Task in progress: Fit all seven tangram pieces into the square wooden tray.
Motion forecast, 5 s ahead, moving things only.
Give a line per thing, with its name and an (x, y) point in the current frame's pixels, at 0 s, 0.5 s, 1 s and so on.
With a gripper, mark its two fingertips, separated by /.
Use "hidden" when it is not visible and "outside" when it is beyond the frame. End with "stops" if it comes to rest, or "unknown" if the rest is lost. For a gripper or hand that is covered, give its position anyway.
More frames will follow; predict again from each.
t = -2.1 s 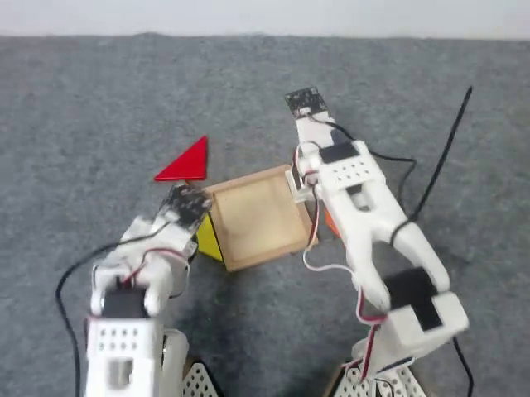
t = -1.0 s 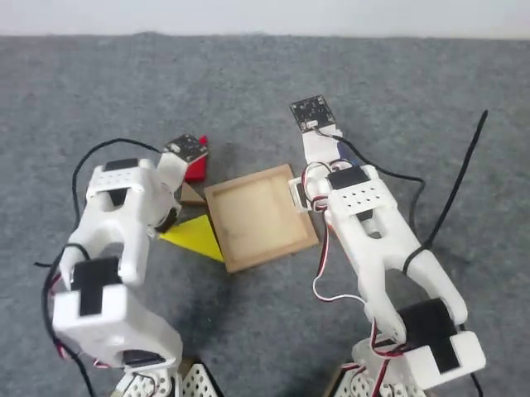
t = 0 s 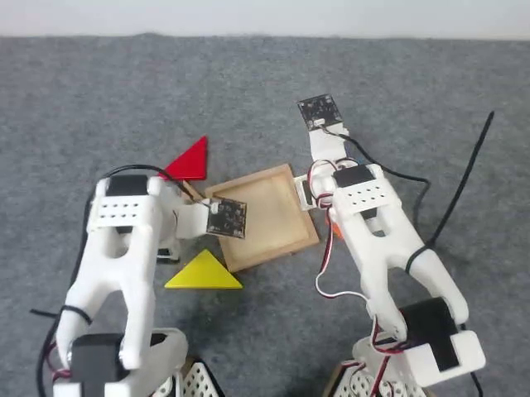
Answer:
left gripper: (170, 241)/(169, 252) (183, 245)/(182, 274) (195, 250)/(195, 296) (198, 248)/(199, 296) (199, 247)/(202, 300) (198, 246)/(203, 300) (197, 246)/(203, 300) (197, 248)/(202, 306) (197, 251)/(201, 313) (198, 251)/(207, 310) (198, 251)/(207, 301)
right gripper: (330, 195)/(320, 198) (337, 194)/(327, 196) (344, 192)/(335, 194) stops

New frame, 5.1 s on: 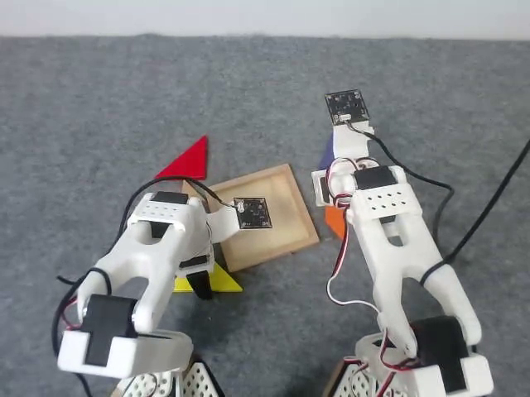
yellow large triangle: (205, 278) (208, 273) (209, 273) (214, 271) (218, 265) (221, 258) (223, 249) (231, 228) (235, 220) (234, 225) (234, 225)
square wooden tray: (262, 218) (262, 218) (262, 218) (263, 216) (265, 211) (268, 206) (272, 198) (278, 194) (284, 196) stops
small brown triangle: (190, 194) (190, 194) (190, 194) (191, 194) (192, 189) (194, 185) (195, 180) (194, 179) (193, 186) stops
orange parallelogram: (339, 219) (339, 219) (339, 219) (339, 219) (340, 217) (342, 215) (344, 213) hidden hidden (359, 210) hidden
left gripper: (198, 251)/(206, 299) (202, 250)/(205, 295) (203, 250)/(205, 295) (205, 252)/(203, 291) (210, 248)/(207, 284) (214, 243)/(210, 276) (215, 236)/(211, 268) (223, 210)/(222, 240) (210, 195)/(215, 224) (175, 215)/(189, 247) (168, 231)/(189, 264)
right gripper: (344, 192)/(335, 194) (344, 192)/(335, 194) (344, 192)/(335, 194) (344, 192)/(335, 194) (344, 192)/(335, 194) (344, 192)/(334, 194) (340, 195)/(330, 197) (328, 208)/(318, 211) (329, 205)/(319, 208) (337, 190)/(327, 193) (335, 181)/(325, 185)

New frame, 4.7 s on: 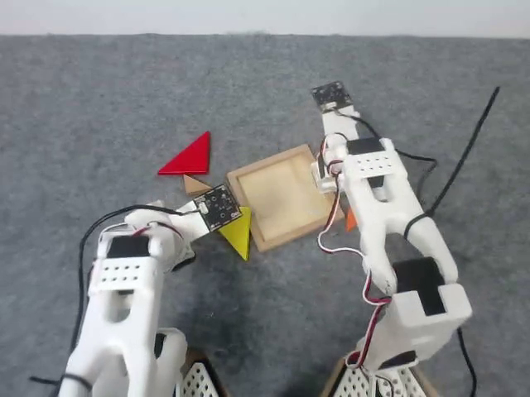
yellow large triangle: (234, 225) (234, 225) (232, 227) (227, 230) (225, 230) (225, 230) (223, 230) (222, 229) (225, 227) stops
square wooden tray: (285, 197) (285, 197) (281, 200) (274, 204) (271, 205) (269, 206) (267, 207) stops
left gripper: (169, 228)/(188, 261) (168, 234)/(189, 267) (167, 237)/(190, 272) (171, 242)/(195, 275) (169, 240)/(193, 277) (164, 230)/(189, 239) (181, 236)/(202, 239) (202, 238)/(220, 243) (222, 227)/(239, 232) (227, 222)/(245, 227) (184, 225)/(202, 226)
right gripper: (343, 179)/(333, 183) (330, 182)/(320, 186) (323, 181)/(314, 185) (318, 180)/(309, 184) (316, 181)/(307, 185) (316, 182)/(307, 185) (313, 184)/(304, 187) stops

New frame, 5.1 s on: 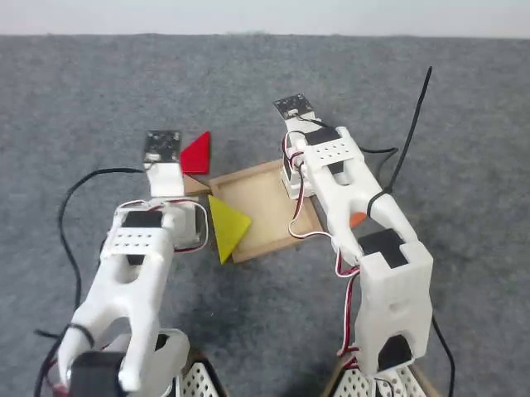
yellow large triangle: (227, 226) (227, 226) (227, 226) (229, 223) (233, 215) (234, 213) (234, 213) (247, 214) stops
left gripper: (172, 226)/(190, 226) (210, 230)/(227, 234) (185, 226)/(203, 227) (221, 225)/(238, 230) (226, 215)/(243, 220) (216, 220)/(232, 224) (210, 225)/(226, 229) (214, 228)/(231, 232) (168, 216)/(186, 216) (156, 214)/(174, 213) (152, 218)/(170, 218)

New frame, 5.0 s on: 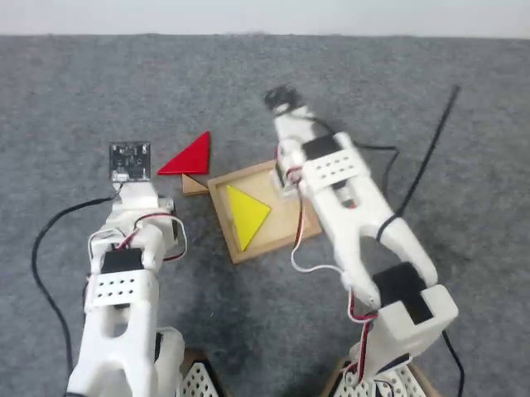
yellow large triangle: (247, 215) (245, 215) (239, 217) (238, 219) (238, 220) (237, 221) (234, 222) (229, 242) (228, 252) stops
square wooden tray: (265, 209) (265, 209) (263, 211) (263, 212) (263, 213) (263, 215) (259, 222) (256, 241) (255, 250) stops
left gripper: (152, 218)/(170, 218) (150, 228)/(165, 228) (150, 228)/(165, 228) (149, 228)/(164, 228) (149, 228)/(164, 228) (149, 230)/(164, 230) (150, 231)/(165, 231) (150, 231)/(165, 231) (151, 213)/(173, 215) (159, 183)/(190, 193) (174, 157)/(209, 181)
right gripper: (303, 183)/(294, 187) (274, 202)/(266, 207) (260, 200)/(252, 206) (286, 185)/(278, 190) (297, 185)/(288, 189) (303, 189)/(292, 193) (307, 209)/(293, 215) (304, 226)/(288, 233) (301, 225)/(287, 231) (302, 217)/(290, 220) (306, 214)/(294, 218)

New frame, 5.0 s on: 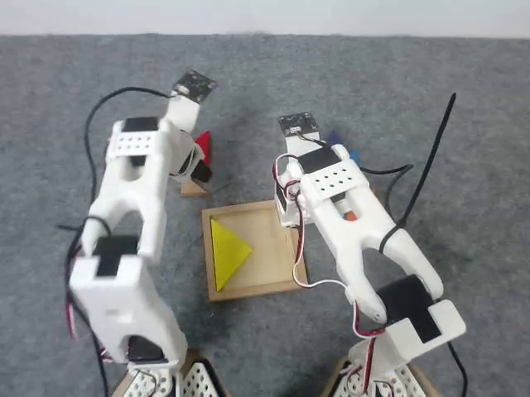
red large triangle: (191, 159) (191, 159) (191, 159) (116, 158) (41, 157) (26, 157) (26, 157) hidden hidden (15, 212) (21, 219)
small brown triangle: (191, 188) (191, 188) (191, 188) hidden hidden hidden (167, 213) stops
left gripper: (174, 157)/(209, 181) (181, 151)/(218, 177) (178, 150)/(210, 176) (177, 149)/(200, 169) (175, 149)/(190, 161) (81, 139)/(94, 140) (22, 141)/(36, 133) (37, 159)/(51, 150) (29, 173)/(44, 166) (22, 187)/(38, 181) (16, 197)/(32, 194)

